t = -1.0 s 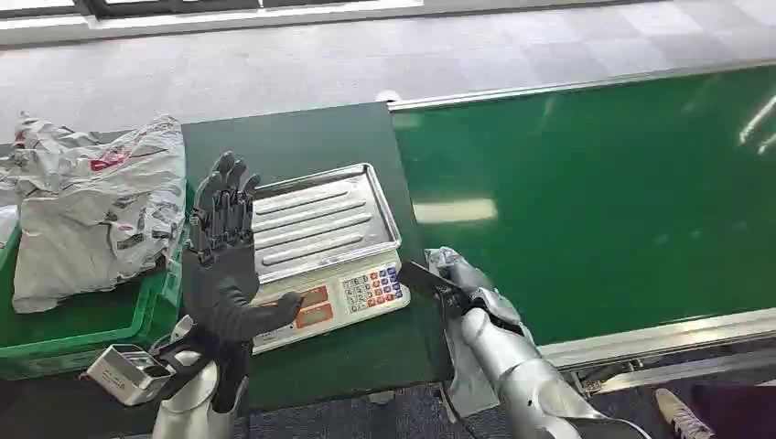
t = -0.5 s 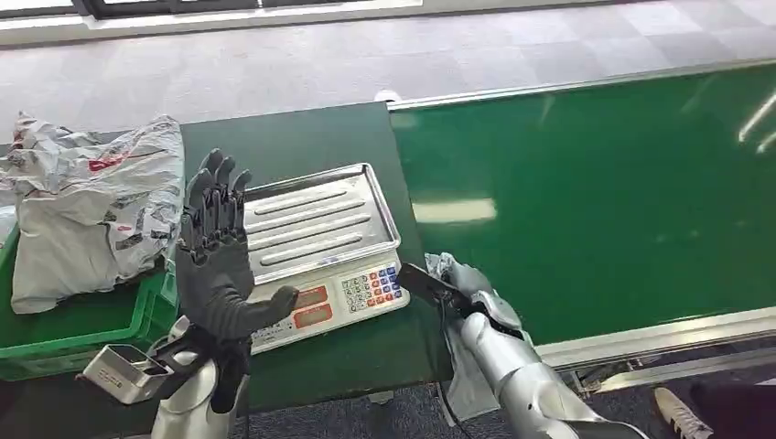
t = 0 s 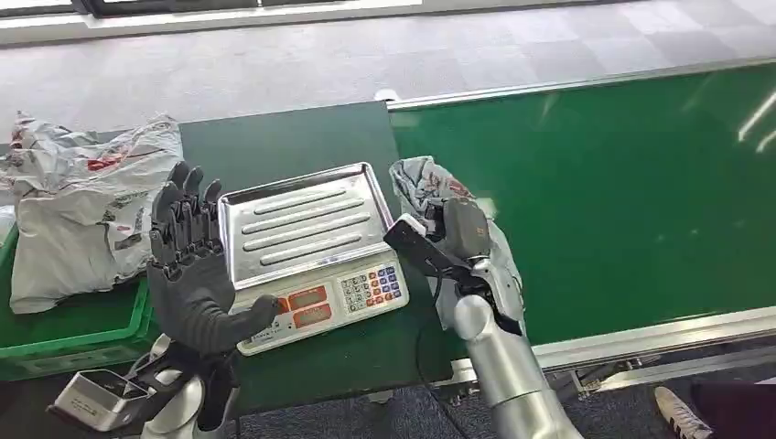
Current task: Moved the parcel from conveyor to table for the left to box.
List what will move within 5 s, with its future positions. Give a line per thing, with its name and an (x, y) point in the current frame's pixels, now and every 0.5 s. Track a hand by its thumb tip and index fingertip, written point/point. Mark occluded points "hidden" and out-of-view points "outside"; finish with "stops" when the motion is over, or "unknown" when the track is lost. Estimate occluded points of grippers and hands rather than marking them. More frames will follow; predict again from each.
grey plastic parcel: (462, 244) (434, 223) (377, 182) (353, 187) (351, 224) (351, 246) (354, 246) (355, 246) (360, 252) (364, 257) (369, 260)
left robot hand: (273, 302)/(217, 184) (273, 302)/(216, 184) (297, 296)/(250, 176) (311, 293)/(270, 173) (317, 293)/(279, 173) (324, 284)/(284, 169) (331, 260)/(282, 158) (344, 242)/(318, 158) (362, 254)/(379, 204) (372, 252)/(393, 226) (373, 257)/(387, 236)
right robot hand: (427, 219)/(438, 203) (433, 206)/(446, 181) (386, 152)/(399, 129) (359, 143)/(368, 112) (346, 162)/(348, 119) (399, 169)/(424, 134) (551, 158)/(643, 162) (731, 181)/(774, 242) (773, 204)/(774, 278) (760, 194)/(774, 260) (731, 186)/(774, 243)

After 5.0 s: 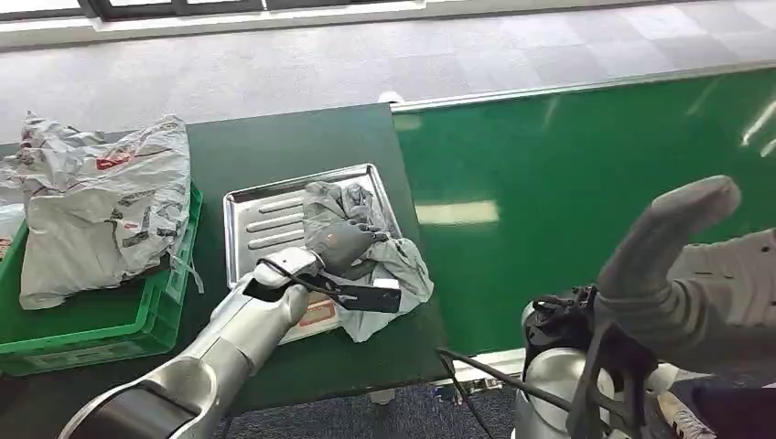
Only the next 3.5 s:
grey plastic parcel: (369, 260) (380, 270) (308, 207) (120, 94) (55, 130) (53, 198) stops
left robot hand: (373, 257)/(387, 236) (364, 250)/(374, 228) (290, 193)/(265, 157) (119, 102)/(70, 78) (42, 131)/(10, 104) (24, 194)/(2, 176) outside outside
right robot hand: (731, 186)/(774, 243) (675, 172)/(774, 216) (663, 165)/(774, 206) (654, 161)/(774, 200) (625, 154)/(774, 175) (616, 151)/(774, 167) (602, 150)/(769, 143) (584, 150)/(761, 112)

